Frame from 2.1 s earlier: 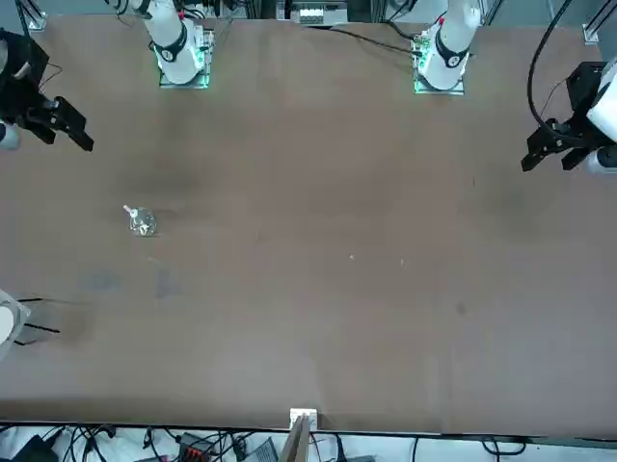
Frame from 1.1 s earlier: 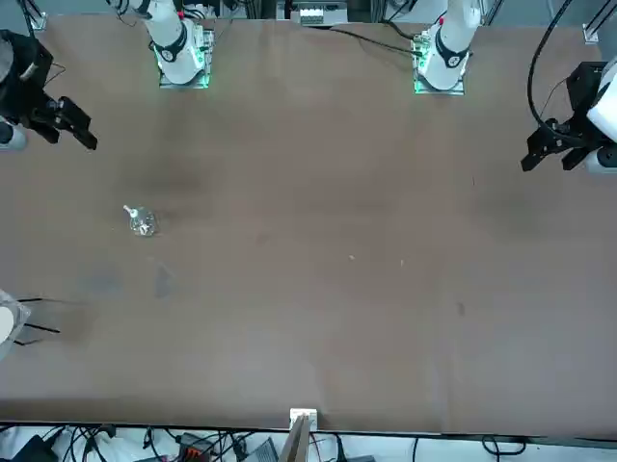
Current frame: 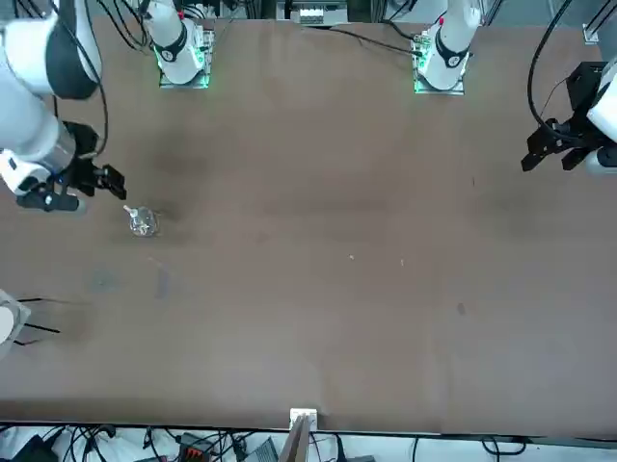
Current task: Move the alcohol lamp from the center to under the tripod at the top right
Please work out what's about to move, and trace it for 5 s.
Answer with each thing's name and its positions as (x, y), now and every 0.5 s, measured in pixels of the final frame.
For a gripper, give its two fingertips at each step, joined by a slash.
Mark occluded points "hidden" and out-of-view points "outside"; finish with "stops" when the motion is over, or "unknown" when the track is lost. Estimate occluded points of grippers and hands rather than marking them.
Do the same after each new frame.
clear glass alcohol lamp: (142, 221) (142, 221) (142, 221) (142, 221) (142, 221) (138, 221) (134, 220) (129, 219) (74, 219) (48, 250) (56, 274)
left gripper: (123, 198)/(92, 195) (133, 211)/(104, 209) (146, 217)/(119, 215) (148, 218)/(123, 216) (151, 219)/(127, 217) (147, 219)/(127, 218) (140, 218)/(125, 218) (134, 218)/(123, 218) (75, 218)/(69, 219) (44, 250)/(40, 253) (52, 277)/(46, 280)

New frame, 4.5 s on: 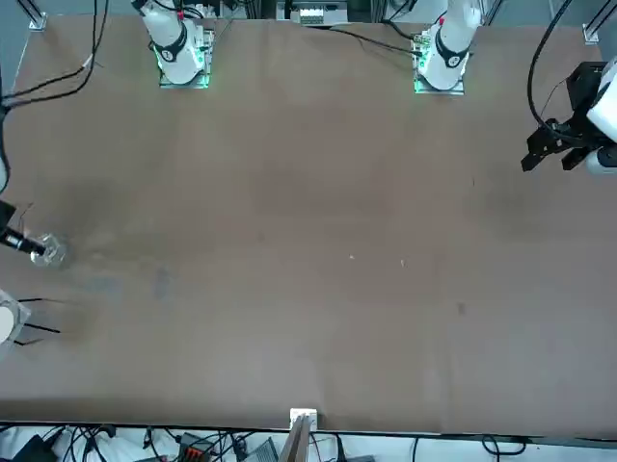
clear glass alcohol lamp: (48, 250) (56, 274) (59, 278) (62, 281) (65, 284) stops
left gripper: (44, 250)/(40, 253) (52, 277)/(46, 280) (58, 282)/(51, 285) (64, 286)/(57, 290) (69, 291)/(62, 295) (80, 267)/(66, 272) (93, 254)/(80, 259) (94, 261)/(79, 268) (95, 270)/(79, 276) (91, 275)/(74, 282) (86, 279)/(67, 287)

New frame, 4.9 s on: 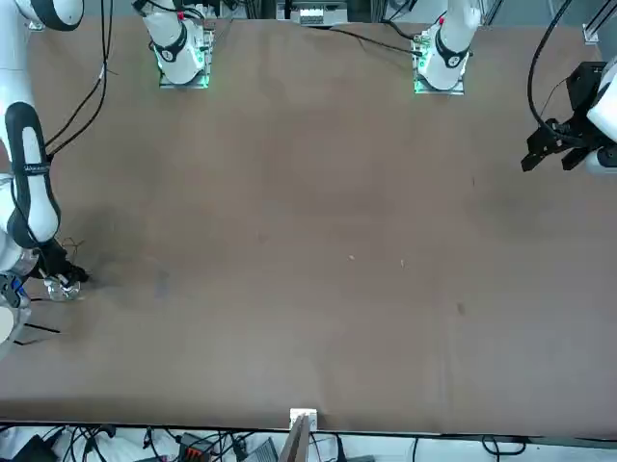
clear glass alcohol lamp: (63, 285) (58, 290) (47, 298) (43, 306) (40, 314) (37, 319) stops
left gripper: (88, 278)/(68, 286) (82, 282)/(64, 290) (73, 291)/(56, 297) (69, 299)/(52, 304) (66, 307)/(49, 310) (63, 312)/(48, 315) (63, 314)/(48, 316) (70, 313)/(55, 314) (91, 286)/(76, 289) (105, 255)/(94, 259) (100, 215)/(73, 209)

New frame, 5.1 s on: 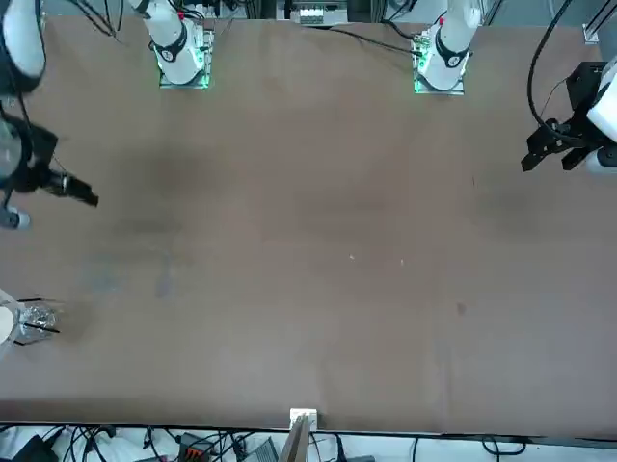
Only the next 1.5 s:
left gripper: (97, 204)/(66, 195) (94, 176)/(57, 168) (92, 167)/(52, 159) (90, 160)/(50, 151)

